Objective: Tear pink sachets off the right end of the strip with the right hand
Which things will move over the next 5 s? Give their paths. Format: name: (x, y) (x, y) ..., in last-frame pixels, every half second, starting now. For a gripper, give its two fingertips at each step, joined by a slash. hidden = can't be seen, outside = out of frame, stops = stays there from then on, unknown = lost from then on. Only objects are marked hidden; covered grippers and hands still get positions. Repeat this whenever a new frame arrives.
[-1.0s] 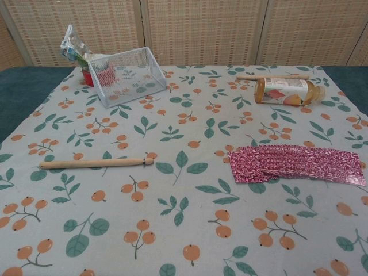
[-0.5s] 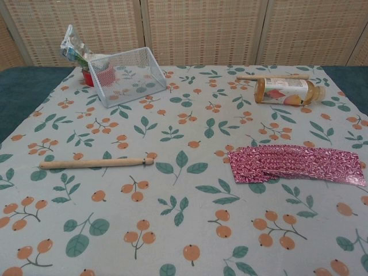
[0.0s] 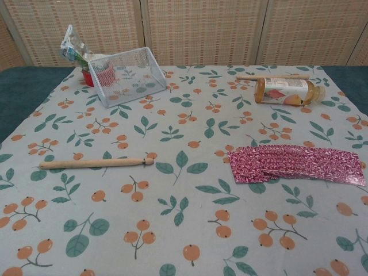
pink patterned sachet: (343, 167) (343, 167) (343, 167) (343, 167) (348, 164) (361, 158) (361, 158) (361, 158) (365, 156) stops
right gripper: outside (357, 128)/(358, 126) (334, 155)/(335, 154) (343, 164)/(345, 162) (342, 167)/(343, 165) outside outside (356, 157)/(358, 155) outside outside (351, 161)/(352, 159)

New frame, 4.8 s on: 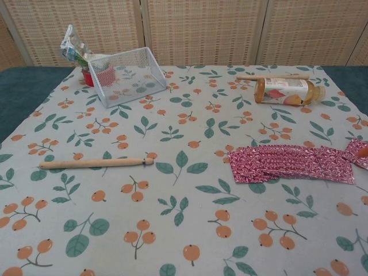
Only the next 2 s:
pink patterned sachet: (335, 166) (334, 166) (353, 178) (365, 192) hidden
right gripper: (357, 155)/(359, 153) (341, 170)/(343, 168) outside outside outside

